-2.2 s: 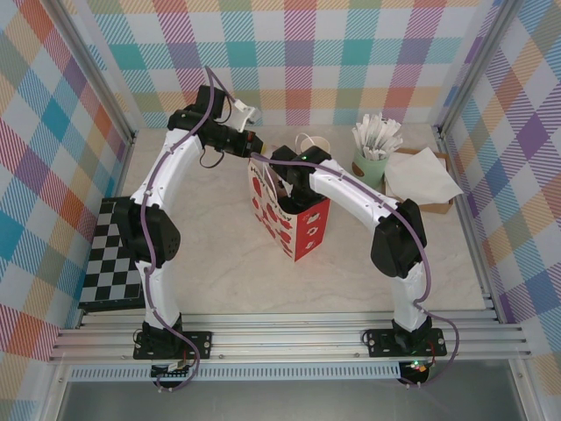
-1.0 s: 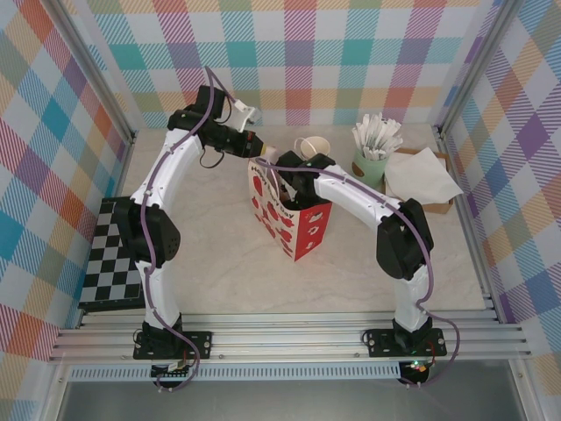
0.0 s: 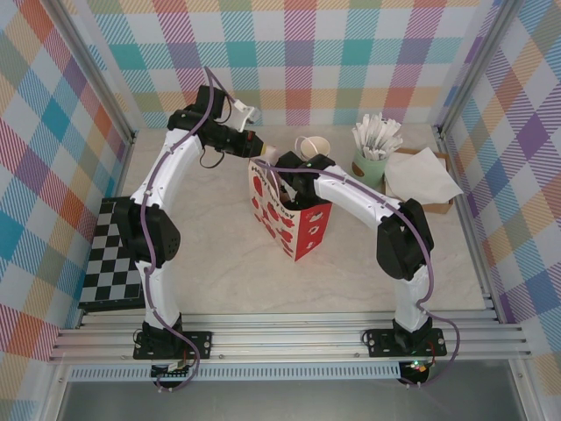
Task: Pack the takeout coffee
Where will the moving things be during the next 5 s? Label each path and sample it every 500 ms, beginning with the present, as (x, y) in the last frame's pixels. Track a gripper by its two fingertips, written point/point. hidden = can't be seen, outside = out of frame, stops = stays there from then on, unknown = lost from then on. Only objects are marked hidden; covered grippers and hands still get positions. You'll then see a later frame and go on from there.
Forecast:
coffee cup with black lid: (293, 206) (293, 207) (294, 207) (293, 207) (292, 207) (292, 206) (292, 203) (292, 202) (293, 197) (293, 192) (293, 191)
robot's right gripper: (289, 229)/(311, 220) (290, 230)/(312, 222) (290, 231)/(312, 222) (290, 231)/(312, 221) (290, 231)/(312, 221) (290, 224)/(312, 214) (294, 221)/(316, 209) (294, 220)/(316, 209) (291, 216)/(314, 208) (291, 206)/(315, 200) (291, 206)/(316, 200)

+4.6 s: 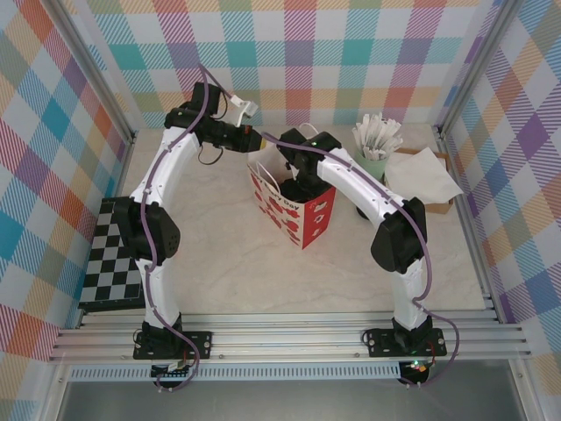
coffee cup with black lid: (293, 191) (293, 191) (293, 196) (294, 196) (297, 187) (293, 179) (293, 179) (287, 189) (288, 196) (288, 192) (289, 190)
robot's right gripper: (291, 206)/(315, 200) (291, 207)/(316, 201) (291, 213)/(315, 207) (291, 214)/(315, 208) (295, 201)/(320, 198) (284, 187)/(309, 179) (290, 188)/(316, 180) (282, 203)/(307, 197) (289, 215)/(313, 208) (286, 208)/(308, 198) (289, 206)/(312, 195)

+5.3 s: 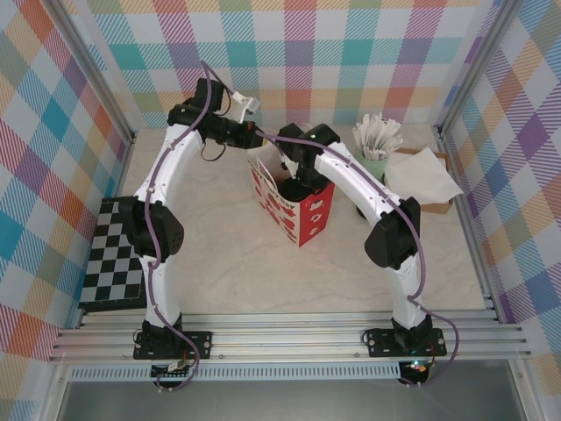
robot's right gripper: (292, 207)/(315, 197) (294, 211)/(317, 201) (299, 216)/(321, 205) (297, 218)/(319, 207) stops

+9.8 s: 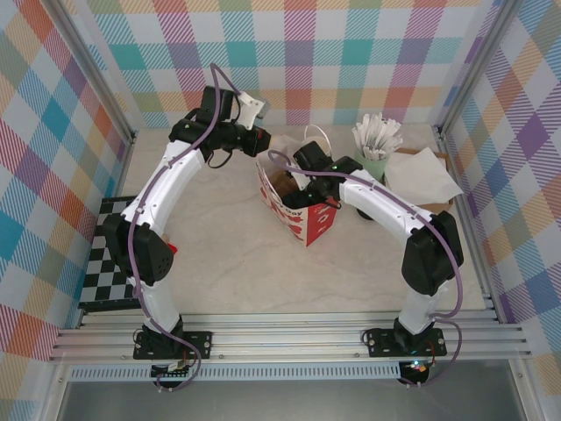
robot's left gripper: (270, 140)/(270, 140) (270, 141)/(270, 141) (269, 142)/(269, 142) (270, 143)/(270, 143) (270, 145)/(270, 145) (271, 144)/(271, 144) (271, 143)/(271, 143) (267, 146)/(267, 146) (262, 148)/(262, 148) (257, 147)/(263, 147) (226, 117)/(254, 113)
robot's right gripper: (287, 212)/(313, 198) (287, 214)/(313, 200) (288, 215)/(313, 201) (289, 215)/(316, 200) (289, 212)/(315, 197) (282, 203)/(310, 188) (287, 204)/(316, 190) (278, 189)/(306, 174) (277, 175)/(303, 153) (345, 115)/(382, 108) (400, 115)/(426, 126)

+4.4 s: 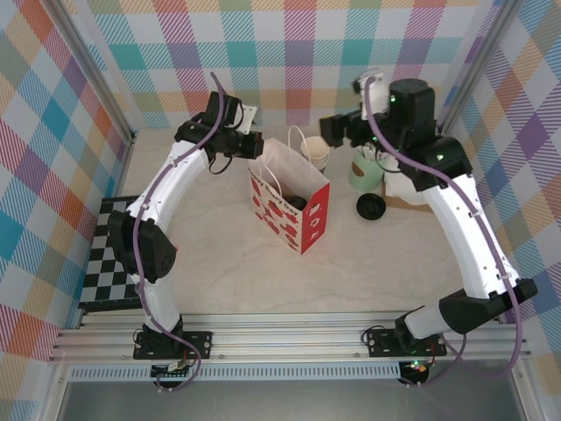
white wrapped straw: hidden hidden hidden (373, 144) (373, 144) (372, 144) (372, 146) (372, 146) (376, 137) (354, 126) (313, 147)
robot's left gripper: (260, 147)/(260, 147) (235, 125)/(258, 124) (212, 103)/(242, 93) (218, 102)/(247, 93) (220, 101)/(249, 92) (220, 103)/(249, 94) (220, 104)/(249, 95) (220, 105)/(249, 97) (224, 109)/(253, 101) (224, 117)/(252, 108) (220, 128)/(249, 120)
robot's right gripper: (323, 120)/(358, 106) (399, 113)/(429, 124) (397, 137)/(411, 144) (370, 129)/(383, 133) (368, 139)/(379, 140) (370, 142)/(379, 142) (370, 144)/(377, 144) (373, 145)/(374, 145) (384, 118)/(385, 118) (381, 123)/(382, 123) (331, 136)/(332, 136)

